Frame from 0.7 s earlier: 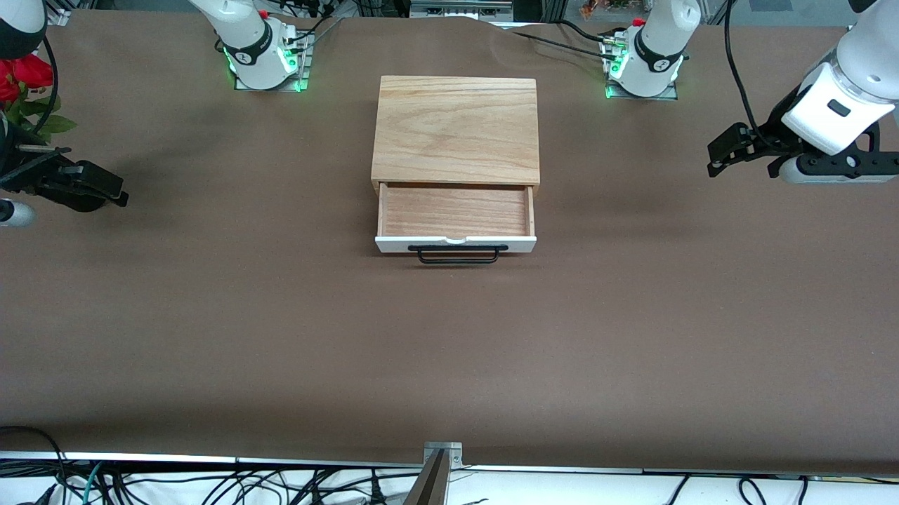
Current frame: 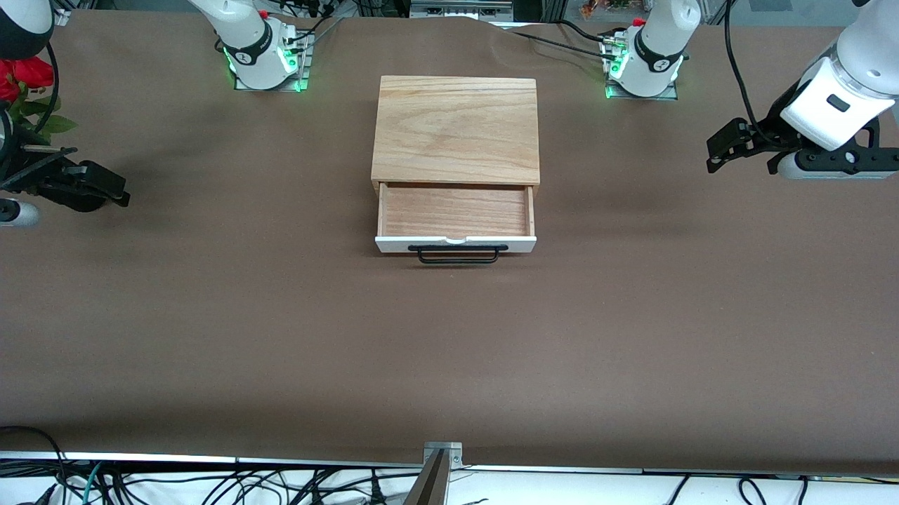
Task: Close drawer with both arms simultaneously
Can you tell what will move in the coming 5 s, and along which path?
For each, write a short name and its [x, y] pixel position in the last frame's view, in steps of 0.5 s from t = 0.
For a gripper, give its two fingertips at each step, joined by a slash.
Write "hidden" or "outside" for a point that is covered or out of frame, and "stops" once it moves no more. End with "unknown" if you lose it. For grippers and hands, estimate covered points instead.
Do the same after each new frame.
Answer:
robot's left gripper: [709, 168]/[765, 168] [709, 167]/[765, 168] [705, 166]/[760, 167] [703, 166]/[758, 167] [703, 165]/[758, 166] [705, 164]/[760, 165] [706, 164]/[760, 165] [678, 164]/[730, 168] [579, 185]/[622, 195] [515, 250]/[554, 256] [503, 263]/[538, 264]
robot's right gripper: [68, 199]/[125, 202] [67, 199]/[124, 202] [67, 199]/[123, 202] [67, 199]/[123, 202] [67, 199]/[123, 202] [68, 200]/[125, 203] [71, 201]/[127, 204] [113, 222]/[168, 221] [200, 264]/[251, 256] [295, 294]/[338, 283] [355, 293]/[395, 282]

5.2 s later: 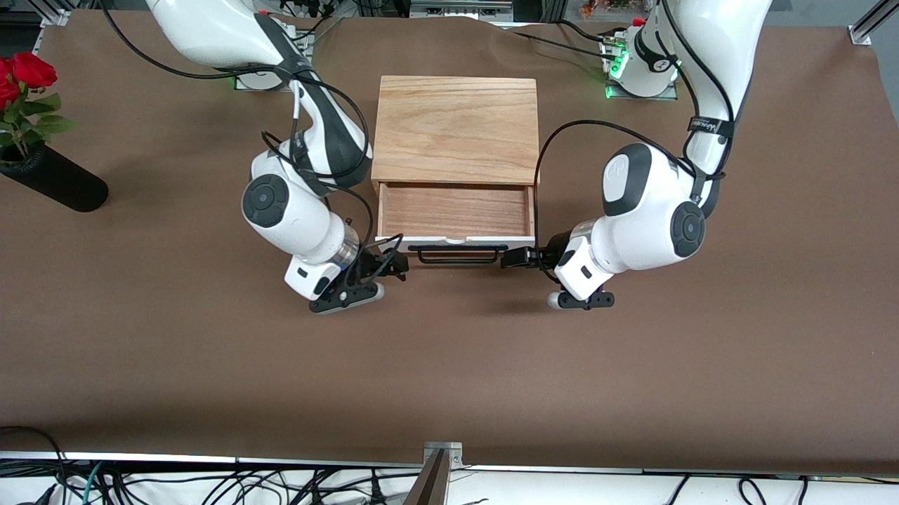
wooden drawer with white front: [455, 210] [455, 210] [455, 207] [455, 195] [455, 183] [455, 164] [455, 158] stops
robot's left gripper: [500, 262]/[536, 264] [489, 257]/[524, 258] [488, 253]/[522, 255] [485, 237]/[521, 243] [485, 219]/[522, 226] [491, 200]/[527, 206] [493, 191]/[530, 197] [513, 210]/[550, 215] [587, 208]/[632, 216] [692, 163]/[747, 165] [708, 174]/[764, 173]
robot's right gripper: [363, 288]/[402, 277] [385, 265]/[423, 255] [380, 256]/[417, 248] [382, 251]/[419, 241] [384, 236]/[422, 226] [385, 218]/[422, 207] [383, 205]/[420, 194] [380, 205]/[418, 194] [339, 241]/[381, 232] [244, 261]/[290, 261] [142, 250]/[192, 258]

